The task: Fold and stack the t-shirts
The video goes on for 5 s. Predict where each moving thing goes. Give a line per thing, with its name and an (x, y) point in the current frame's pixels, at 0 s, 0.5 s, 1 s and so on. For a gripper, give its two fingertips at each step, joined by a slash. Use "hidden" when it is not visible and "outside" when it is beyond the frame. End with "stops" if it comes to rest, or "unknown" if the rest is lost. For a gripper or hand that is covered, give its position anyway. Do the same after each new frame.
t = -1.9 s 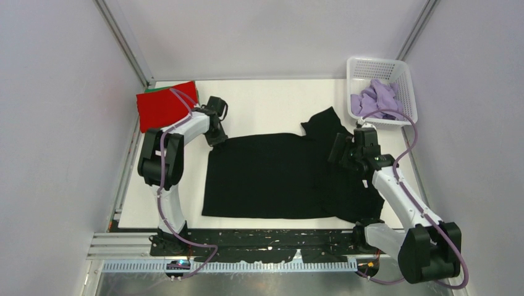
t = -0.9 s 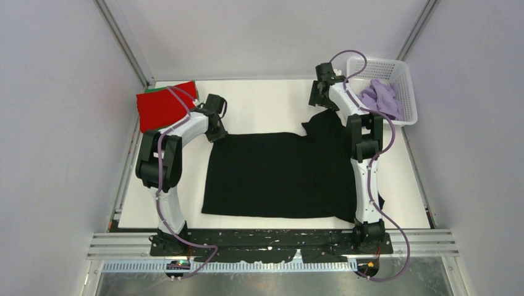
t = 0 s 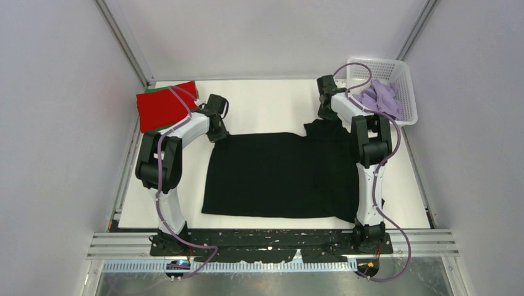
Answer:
black t-shirt: (293, 173) (293, 175) (292, 181) (292, 187) (292, 189) (292, 190) (292, 189) (290, 185) (275, 166) (271, 153) (271, 151)
robot's left gripper: (222, 140)/(222, 140) (221, 141)/(222, 141) (218, 152)/(219, 152) (215, 162)/(216, 162) (215, 168)/(215, 168) (193, 178)/(213, 165) (213, 167)/(235, 159) (221, 180)/(242, 173) (223, 188)/(241, 179) (248, 197)/(268, 192) (253, 205)/(274, 203)
robot's right gripper: (327, 119)/(328, 120) (333, 119)/(335, 119) (341, 143)/(342, 143) (348, 162)/(349, 163) (345, 180)/(346, 180) (336, 192)/(354, 195) (325, 177)/(349, 183) (315, 178)/(336, 187) (290, 134)/(310, 140) (266, 104)/(283, 111) (265, 101)/(283, 105)

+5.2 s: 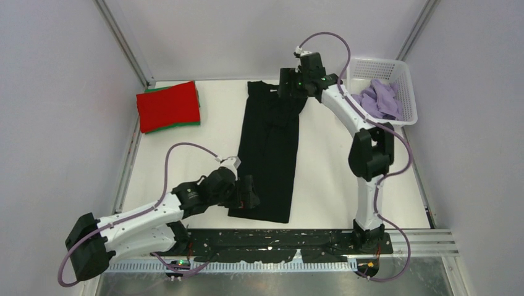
black t-shirt: (271, 150) (271, 150) (271, 150) (271, 150) (270, 151) (269, 154) (270, 145) (271, 135) (270, 131) stops
robot's left gripper: (238, 199)/(259, 200) (223, 210)/(242, 209) (230, 209)/(238, 209) (232, 209)/(233, 209) (231, 210)/(232, 210) (231, 214)/(231, 214) (237, 190)/(238, 190) (242, 155)/(242, 155) (246, 138)/(247, 138) (248, 131)/(249, 131) (234, 136)/(253, 130)
robot's right gripper: (277, 94)/(298, 94) (281, 174)/(303, 169) (280, 213)/(297, 207) (280, 220)/(291, 217) (286, 222)/(287, 222) (286, 224)/(287, 224) (285, 197)/(286, 197) (291, 163)/(292, 163) (291, 150)/(292, 150) (292, 143)/(293, 143) (284, 134)/(302, 139)

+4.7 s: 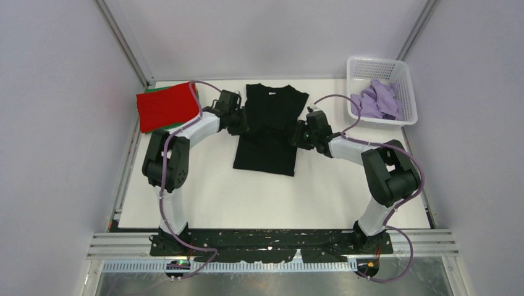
black t-shirt: (270, 129) (270, 129) (270, 129) (270, 129) (271, 128) (271, 129) (270, 154) (270, 161) (269, 162) (269, 158) (269, 155)
robot's left gripper: (245, 133)/(251, 131) (230, 143)/(250, 138) (228, 166)/(244, 161) (235, 166)/(242, 164) (240, 167)/(241, 166) (241, 166)/(242, 166) (238, 189)/(239, 189) (226, 181)/(227, 181) (233, 155)/(234, 155) (241, 137)/(242, 136) (249, 127)/(249, 126)
robot's right gripper: (289, 141)/(296, 143) (285, 137)/(303, 142) (283, 162)/(301, 164) (282, 167)/(301, 169) (285, 176)/(298, 175) (290, 174)/(291, 174) (289, 188)/(290, 187) (289, 195)/(290, 194) (299, 171)/(299, 171) (301, 156)/(302, 156) (302, 148)/(303, 148)

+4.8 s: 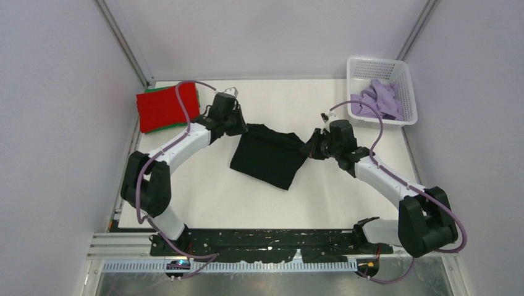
black t-shirt: (269, 155) (269, 154) (269, 153) (269, 155) (268, 173) (268, 179) (269, 179) (265, 173) (234, 135) (206, 105) (187, 86)
robot's left gripper: (246, 129)/(247, 129) (241, 125)/(259, 120) (254, 132)/(272, 128) (255, 136)/(273, 131) (243, 169)/(263, 166) (228, 173)/(249, 169) (234, 180)/(250, 177) (247, 173)/(249, 173) (223, 132)/(225, 132) (193, 90)/(195, 91) (182, 66)/(183, 66)
robot's right gripper: (302, 150)/(303, 150) (297, 139)/(313, 142) (287, 140)/(303, 142) (282, 143)/(297, 147) (286, 161)/(302, 163) (310, 150)/(330, 154) (313, 154)/(333, 158) (315, 155)/(336, 159) (316, 155)/(338, 159) stops

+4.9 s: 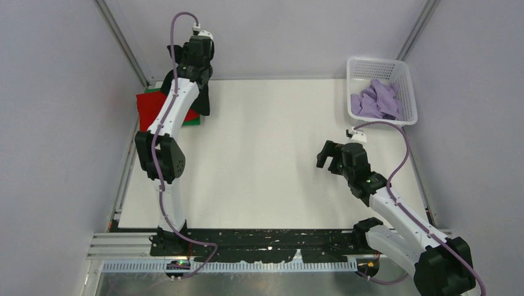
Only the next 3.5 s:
black t-shirt: (187, 86) (182, 90) (178, 94) (175, 96) (170, 99) stops
robot's left gripper: (182, 67)/(184, 67) (177, 67)/(178, 68) (161, 81)/(163, 81) (154, 92)/(155, 92) (137, 85)/(160, 85) (155, 87)/(179, 81) (193, 130)/(218, 126) (203, 165)/(225, 162)
robot's right gripper: (318, 157)/(340, 162) (318, 158)/(340, 163) (320, 160)/(342, 164) (325, 157)/(348, 162) (327, 157)/(351, 162) (328, 157)/(351, 162) (330, 152)/(353, 159) (331, 163)/(353, 170)

